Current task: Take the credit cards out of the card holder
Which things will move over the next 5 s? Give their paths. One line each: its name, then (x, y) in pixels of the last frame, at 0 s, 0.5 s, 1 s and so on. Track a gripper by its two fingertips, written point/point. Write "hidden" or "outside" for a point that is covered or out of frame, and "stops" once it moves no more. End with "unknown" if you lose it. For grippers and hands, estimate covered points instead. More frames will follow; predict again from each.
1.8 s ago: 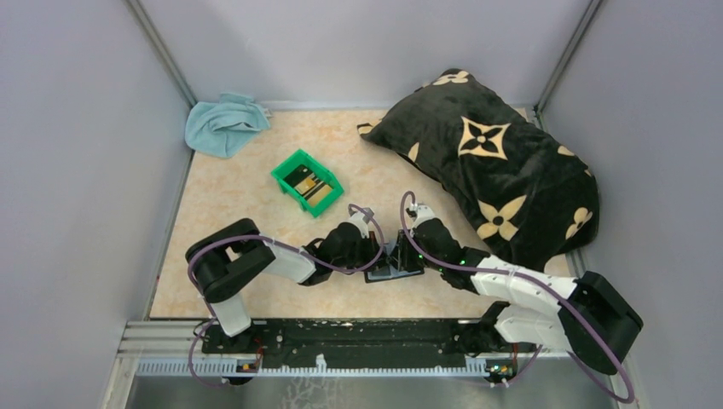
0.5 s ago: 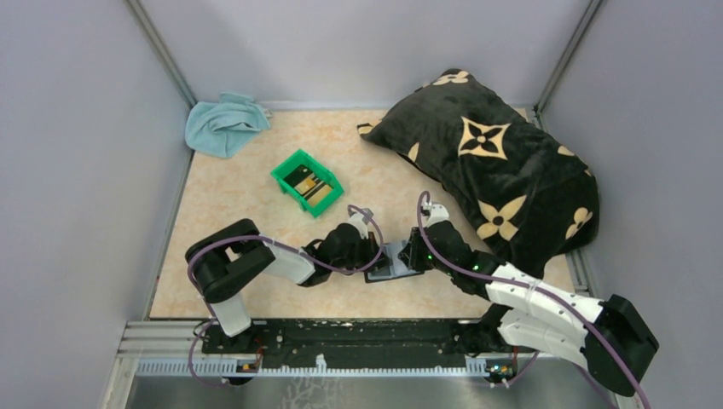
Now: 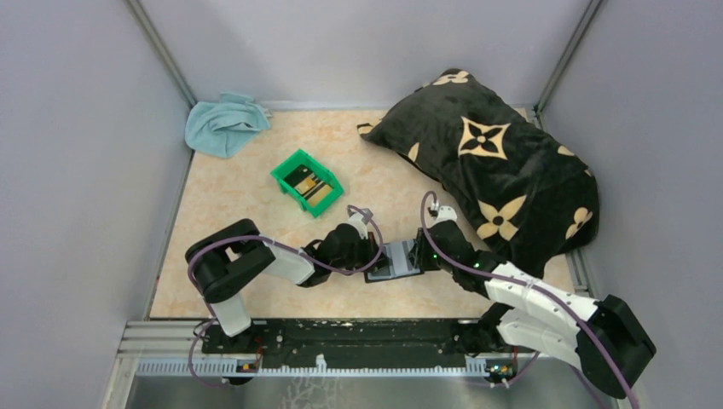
black card holder: (394, 261) (394, 261) (394, 261) (394, 261) (393, 260) (393, 260) (394, 260) (394, 260) (391, 260) (384, 259) (381, 254)
robot's left gripper: (391, 261)/(391, 261) (391, 261)/(391, 261) (390, 261)/(390, 261) (390, 261)/(390, 261) (391, 261)/(391, 261) (392, 261)/(392, 261) (393, 261)/(393, 261) (393, 261)/(393, 261) (391, 262)/(391, 262) (377, 259)/(379, 259) (361, 258)/(364, 258)
robot's right gripper: (408, 255)/(415, 255) (406, 261)/(412, 260) (406, 262)/(413, 262) (404, 261)/(411, 260) (405, 263)/(412, 263) (405, 261)/(412, 261) (404, 259)/(411, 259) (394, 256)/(401, 255) (387, 260)/(394, 259) (388, 259)/(388, 259) (392, 252)/(392, 252)

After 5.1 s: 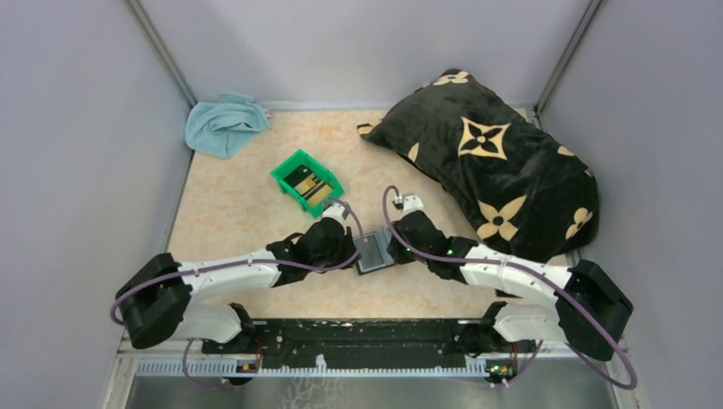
black card holder: (380, 250) (369, 256) (359, 262) (356, 263) (356, 263) (360, 258) (364, 254) (366, 253) stops
silver credit card: hidden hidden hidden (349, 267) (349, 266) (352, 260) (355, 255) (357, 254) stops
robot's left gripper: (357, 254)/(360, 254) (340, 257)/(343, 258) (321, 256)/(326, 255) (323, 257)/(329, 257) (337, 284)/(337, 284) (337, 279)/(337, 279) (338, 266)/(338, 266) (344, 254)/(344, 254) stops
robot's right gripper: (388, 249)/(388, 249) (365, 258)/(365, 258) (350, 272)/(358, 268) (344, 275)/(354, 269) (360, 255)/(360, 254) (353, 255)/(360, 252) (363, 257)/(372, 255) (363, 254)/(372, 252) (363, 252)/(371, 250) (362, 253)/(370, 251) (364, 257)/(369, 256)

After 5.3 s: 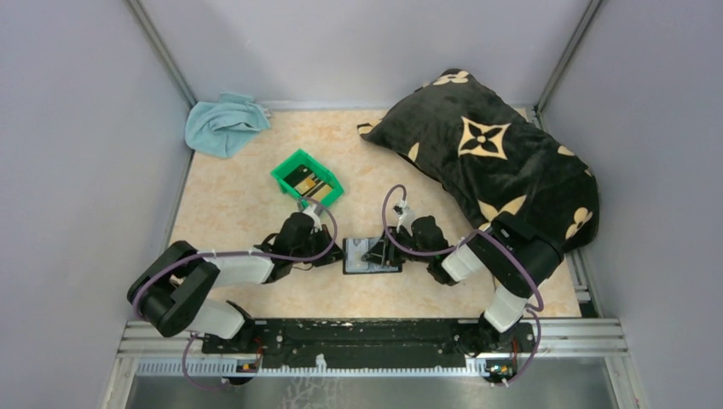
silver credit card: (363, 254) (363, 254) (364, 254) (364, 253) (364, 251) (364, 249) (367, 246) (370, 243) (376, 240) (376, 245) (372, 259)
robot's right gripper: (362, 258)/(367, 257) (363, 257)/(367, 257) (363, 255)/(368, 255) (362, 256)/(366, 256) (361, 252)/(365, 252) (359, 251)/(362, 251) (357, 250)/(359, 250) (366, 244)/(368, 244) (375, 244)/(375, 244) (383, 241)/(383, 241) (376, 262)/(376, 262)

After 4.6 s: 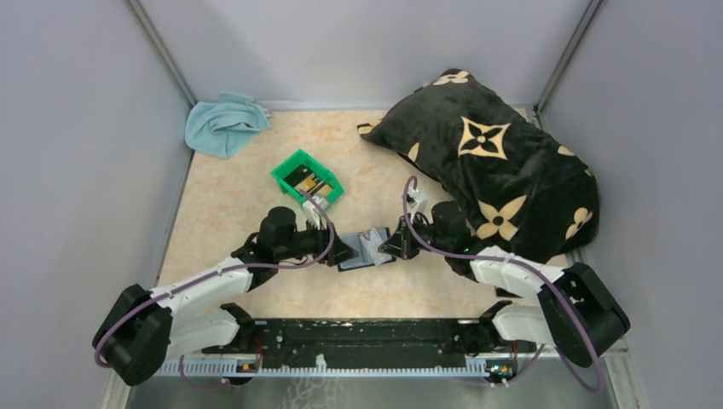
silver credit card: (375, 246) (371, 264) (369, 267) (367, 258) (365, 240) (362, 230) (345, 206) (328, 182) (307, 185) (303, 189) (305, 193)
robot's left gripper: (348, 246)/(358, 253) (356, 250)/(361, 258) (362, 260)/(362, 260) (356, 252)/(356, 252) (351, 235)/(351, 235) (346, 227)/(350, 235) (306, 222)/(319, 221) (299, 229)/(315, 228) (306, 235)/(322, 234) stops
robot's right gripper: (380, 247)/(380, 247) (375, 263)/(375, 263) (374, 268)/(374, 268) (377, 253)/(379, 246) (377, 243)/(378, 238) (374, 234)/(374, 234) (343, 167)/(343, 167) (336, 178)/(336, 178) (312, 186)/(312, 186) (299, 181)/(302, 180) (306, 177)/(312, 173)

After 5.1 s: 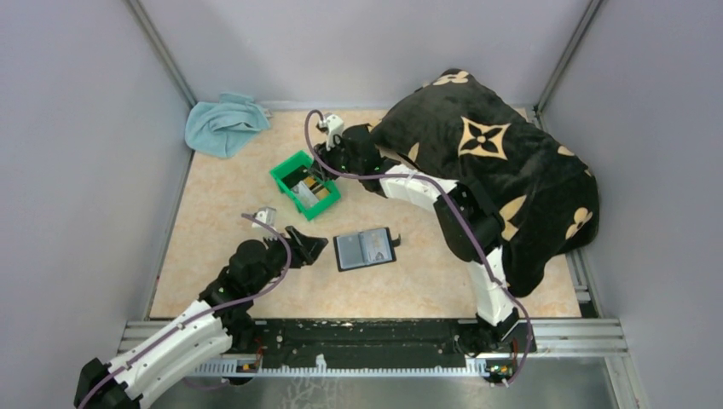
silver credit card: (305, 193) (306, 193) (309, 194) (311, 213) (312, 226) stops
green plastic bin: (305, 185) (306, 185) (309, 185) (313, 203) (316, 216) stops
robot's left gripper: (310, 240)/(326, 239) (311, 240)/(327, 239) (312, 240)/(327, 240) (314, 242)/(330, 241) (302, 234)/(317, 232) (277, 232)/(287, 227) (276, 235)/(287, 229) (280, 236)/(292, 230) (284, 235)/(298, 230) stops
robot's right gripper: (308, 170)/(315, 165) (319, 168)/(324, 164) (325, 174)/(326, 174) (336, 195)/(337, 194) (334, 203)/(345, 196) (319, 229)/(325, 224) (316, 240)/(320, 236) (318, 234)/(323, 229) (323, 229)/(329, 224) (318, 226)/(324, 222) (321, 232)/(324, 229)

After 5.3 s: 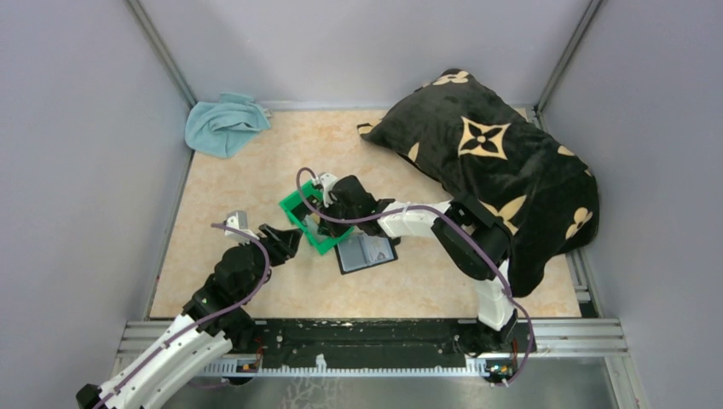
silver credit card: (316, 225) (325, 216) (339, 221) (350, 248) (355, 255) (357, 250) (358, 244) (318, 208) (307, 209) stops
robot's left gripper: (286, 235)/(300, 230) (295, 230)/(311, 229) (312, 216)/(327, 232) (335, 231)/(342, 251) (341, 238)/(345, 258) (345, 240)/(348, 252) (346, 237)/(346, 237) (308, 206)/(308, 206) (301, 208)/(301, 208) (309, 200)/(310, 199) (304, 203)/(312, 192)
robot's right gripper: (319, 230)/(319, 230) (325, 212)/(325, 212) (353, 231)/(353, 231) (361, 254)/(361, 254) (364, 260)/(364, 260) (368, 260)/(368, 260) (370, 243)/(374, 234) (387, 220)/(401, 209) (386, 228)/(399, 219) (386, 231)/(399, 222) (387, 234)/(399, 225)

